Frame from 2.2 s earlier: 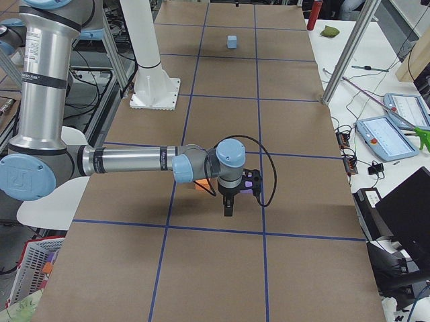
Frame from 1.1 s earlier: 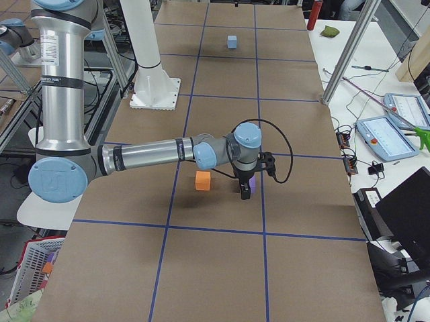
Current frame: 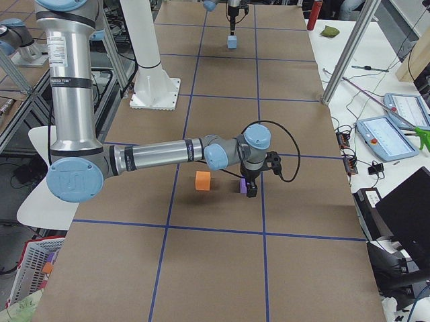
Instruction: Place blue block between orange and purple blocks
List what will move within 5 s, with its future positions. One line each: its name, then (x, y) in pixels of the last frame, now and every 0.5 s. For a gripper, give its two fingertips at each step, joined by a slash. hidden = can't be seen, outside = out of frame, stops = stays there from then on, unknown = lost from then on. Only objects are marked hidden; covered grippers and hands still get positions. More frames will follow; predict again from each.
light blue block: (232, 42) (232, 42) (231, 45) (230, 55) (228, 64) (228, 78) (229, 95) (230, 108) stops
robot's left gripper: (227, 33)/(227, 38) (227, 39)/(227, 45) (227, 42)/(227, 48) (229, 45)/(229, 49) (229, 57)/(230, 61) (225, 85)/(225, 91) (227, 105)/(227, 110) (227, 107)/(227, 113) (230, 96)/(229, 106) (235, 63)/(234, 72) (240, 46)/(239, 55)
robot's right gripper: (245, 176)/(249, 195) (244, 177)/(248, 196) (244, 178)/(248, 197) (243, 179)/(247, 198) (244, 177)/(248, 196) (246, 175)/(250, 194) (246, 174)/(251, 192) (247, 169)/(252, 188) (249, 166)/(254, 185) (251, 152)/(255, 170) (242, 115)/(238, 130)

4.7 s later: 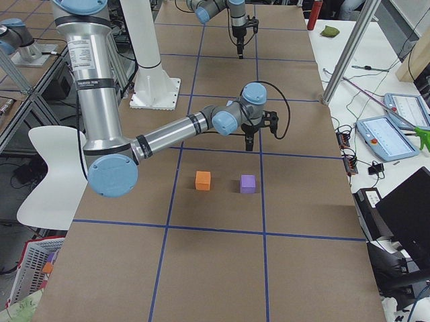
light blue block: (232, 109) (232, 109) (232, 109) (232, 109) (232, 109) (234, 108) (236, 107) (237, 123) (234, 151) (224, 172) (224, 176)
robot's left gripper: (238, 53)/(237, 62) (241, 43)/(240, 52) stops
robot's right gripper: (247, 132)/(247, 149) (234, 103)/(229, 117) (230, 102)/(224, 114) (233, 100)/(226, 112) (235, 101)/(228, 113) (234, 104)/(228, 116) (235, 105)/(231, 113) (243, 111)/(239, 120) (235, 148)/(232, 158) (225, 167)/(223, 177) (222, 175)/(220, 185)

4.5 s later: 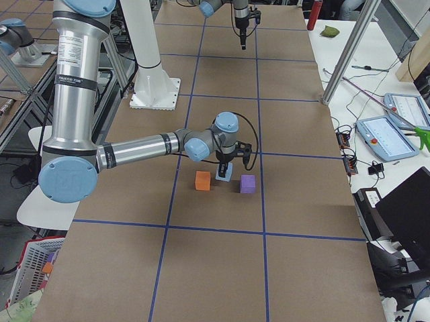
light blue block: (224, 172) (224, 175) (224, 179) stops
robot's left gripper: (240, 44)/(239, 52) (240, 44)/(239, 52) (240, 44)/(239, 53) (240, 44)/(239, 53) (240, 44)/(239, 53) (240, 44)/(239, 53) (240, 44)/(239, 53) (239, 44)/(239, 52) (240, 38)/(238, 47) (243, 19)/(240, 26) (247, 2)/(243, 8)
robot's right gripper: (225, 166)/(223, 176) (222, 175)/(220, 185) (224, 176)/(222, 186) (226, 176)/(223, 186) (227, 176)/(225, 185) (228, 176)/(226, 185) (228, 176)/(226, 185) (229, 169)/(226, 185) (238, 160)/(235, 178) (247, 164)/(246, 184) (246, 169)/(246, 190)

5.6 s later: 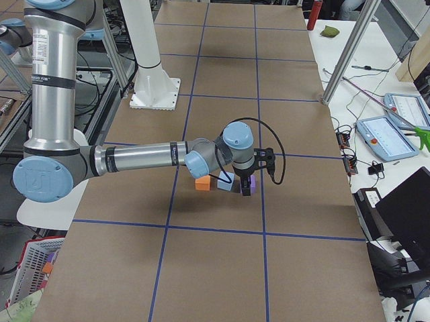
robot's right gripper: (247, 171)/(248, 192) (241, 173)/(242, 194) (239, 168)/(243, 188) (240, 173)/(246, 192) (239, 177)/(245, 197) stops

